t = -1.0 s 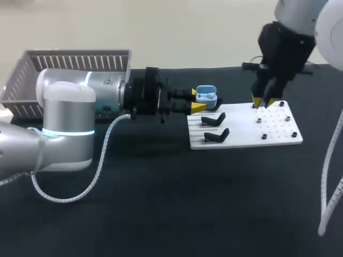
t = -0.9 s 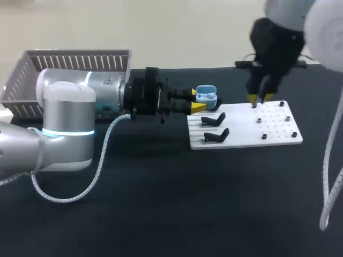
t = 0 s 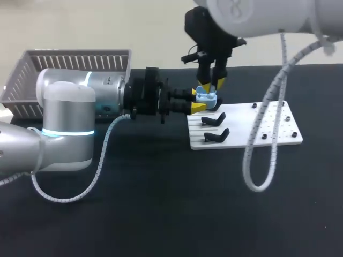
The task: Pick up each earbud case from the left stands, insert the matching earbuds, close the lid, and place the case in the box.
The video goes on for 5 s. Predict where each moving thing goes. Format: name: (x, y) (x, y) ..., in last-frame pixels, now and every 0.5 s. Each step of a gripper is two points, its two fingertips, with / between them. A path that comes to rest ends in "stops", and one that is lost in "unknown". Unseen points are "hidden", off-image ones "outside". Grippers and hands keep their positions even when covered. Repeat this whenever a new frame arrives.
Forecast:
light blue earbud: (213, 90) (204, 91) (203, 90) (203, 91) (203, 92) (203, 93) (204, 94) (203, 95) stops
robot's right gripper: (210, 90)/(216, 88) (197, 93)/(203, 90) (198, 92)/(203, 89) (198, 92)/(204, 89) (199, 93)/(204, 91) (200, 93)/(205, 91) (199, 94)/(205, 92) (199, 96)/(205, 94) (192, 89)/(215, 84) (203, 75)/(237, 75) (208, 76)/(240, 78)

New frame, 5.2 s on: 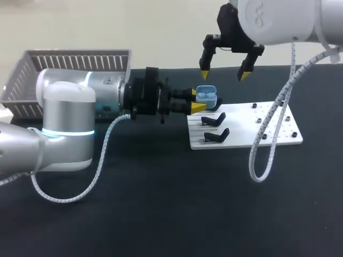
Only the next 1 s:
robot's right gripper: (207, 78)/(239, 79) (206, 85)/(239, 85) (206, 90)/(239, 89)

